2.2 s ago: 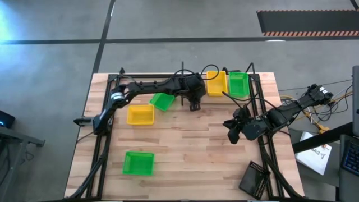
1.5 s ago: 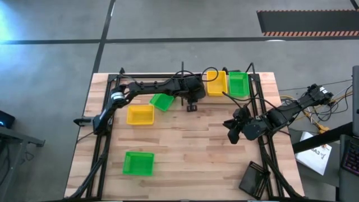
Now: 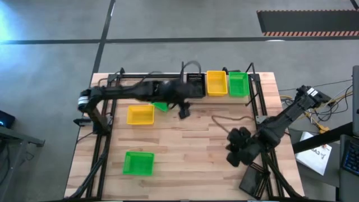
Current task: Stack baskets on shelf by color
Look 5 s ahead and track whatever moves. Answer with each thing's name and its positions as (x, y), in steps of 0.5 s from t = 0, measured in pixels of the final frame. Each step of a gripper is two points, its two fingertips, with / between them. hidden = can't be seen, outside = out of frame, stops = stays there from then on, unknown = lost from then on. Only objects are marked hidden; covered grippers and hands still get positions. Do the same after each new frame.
green basket: (139, 163) (139, 163) (139, 163) (139, 163) (138, 163) (138, 164) (137, 164) (165, 141) (196, 130) (203, 134) (203, 137)
robot's left gripper: (191, 98)/(193, 104) (155, 123)/(158, 126) (148, 120)/(152, 120) (143, 146)/(145, 149) (141, 157)/(140, 161) (140, 150)/(140, 154) (140, 156)/(141, 159) (163, 135)/(163, 135) (194, 118)/(194, 118) (205, 125)/(205, 125) (201, 129)/(201, 129)
robot's right gripper: (227, 150)/(227, 149) (229, 158)/(229, 158) (227, 147)/(227, 147) (227, 145)/(227, 145) (228, 143)/(228, 143) (228, 143)/(228, 143) (228, 143)/(228, 143) (229, 136)/(230, 135) (225, 124)/(227, 118) (219, 134)/(214, 127) (217, 139)/(213, 137)

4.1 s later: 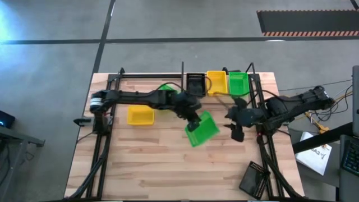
green basket: (202, 129) (203, 135) (204, 138) (204, 141) (218, 122) (235, 89) (240, 84) stops
robot's left gripper: (201, 120)/(201, 120) (203, 126)/(203, 126) (201, 129)/(201, 129) (206, 122)/(206, 127) (191, 104)/(193, 112) (180, 121)/(183, 128) (177, 125)/(181, 132) stops
robot's right gripper: (224, 126)/(225, 118) (220, 139)/(215, 133) (216, 138)/(213, 137) (216, 147)/(216, 147) (226, 139)/(226, 139) (236, 91)/(236, 91) (239, 89)/(239, 89) (237, 90)/(237, 90) (237, 92)/(237, 87) (234, 90)/(235, 86) (235, 86)/(235, 86)

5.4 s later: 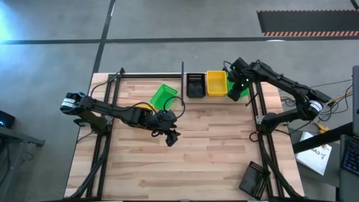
yellow basket: (140, 114) (140, 114) (140, 114) (140, 115) (144, 119) (168, 133) (195, 131) (200, 126) (204, 124) (207, 121) (212, 120)
robot's left gripper: (177, 128)/(180, 134) (157, 123)/(163, 128) (147, 114)/(154, 115) (149, 116)/(156, 118) (154, 127)/(154, 127) (162, 144)/(162, 144) (180, 140)/(180, 140) (183, 139)/(183, 139) (184, 137)/(184, 137) (189, 129)/(188, 129) (197, 124)/(191, 129)
robot's right gripper: (234, 89)/(234, 89) (230, 85)/(230, 85) (224, 103)/(224, 103) (221, 105)/(221, 105) (220, 102)/(220, 102) (217, 114)/(217, 113) (216, 126)/(215, 123) (224, 111)/(217, 107) (227, 118)/(216, 114) (228, 119)/(226, 118) (233, 118)/(233, 118)

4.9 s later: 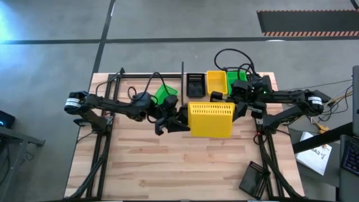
yellow basket: (211, 120) (215, 120) (223, 103) (222, 85) (218, 83) stops
robot's left gripper: (195, 124)/(190, 127) (198, 122)/(195, 128) (173, 108)/(177, 115) (165, 119)/(170, 126) (160, 129)/(165, 136) (163, 130)/(168, 137) (163, 130)/(168, 137) (166, 127)/(170, 135) (168, 124)/(172, 133) stops
robot's right gripper: (232, 118)/(232, 118) (243, 120)/(243, 120) (216, 108)/(216, 108) (219, 90)/(219, 90) (215, 89)/(215, 89) (216, 90)/(216, 88) (212, 92)/(213, 87) (221, 126)/(222, 123) (238, 177)/(239, 174) (249, 200)/(249, 193) (250, 199)/(250, 193)

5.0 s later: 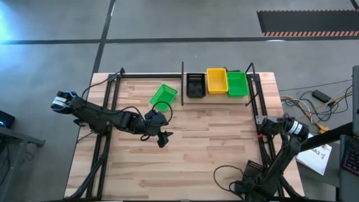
black basket: (253, 178) (231, 151) (211, 116) (198, 93) (197, 90) (196, 87) (196, 85) stops
robot's left gripper: (169, 125)/(173, 133) (164, 128)/(167, 136) (159, 128)/(162, 136) (162, 129)/(166, 136) (169, 118)/(174, 126) stops
robot's right gripper: (250, 199)/(250, 193) (231, 168)/(231, 168) (208, 130)/(208, 130) (196, 98)/(196, 97) (195, 92)/(195, 92) (196, 94)/(196, 94) (195, 95)/(195, 90) (195, 94)/(195, 90) (193, 98)/(193, 98) (195, 94)/(195, 94) (192, 95)/(192, 95)

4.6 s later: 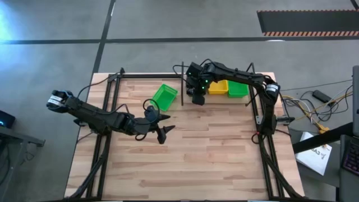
green basket: (164, 97) (164, 97) (164, 97) (164, 97) (164, 97) (166, 91) (168, 84) (171, 81) (171, 81) (162, 92) (171, 120)
robot's left gripper: (171, 117)/(175, 126) (171, 117)/(175, 126) (171, 117)/(175, 126) (170, 117)/(174, 125) (162, 106)/(164, 114) (158, 105)/(159, 113) (163, 98)/(164, 105) (167, 90)/(168, 97) (168, 87)/(169, 94) (164, 101)/(164, 101) (160, 133)/(160, 133)
robot's right gripper: (195, 94)/(195, 94) (191, 94)/(191, 94) (194, 89)/(194, 89) (196, 86)/(196, 86) (204, 114)/(204, 114) (215, 117)/(215, 117) (213, 118)/(213, 118) (213, 120)/(213, 120) (214, 128)/(214, 128) (210, 129)/(210, 129) (215, 124)/(215, 124)

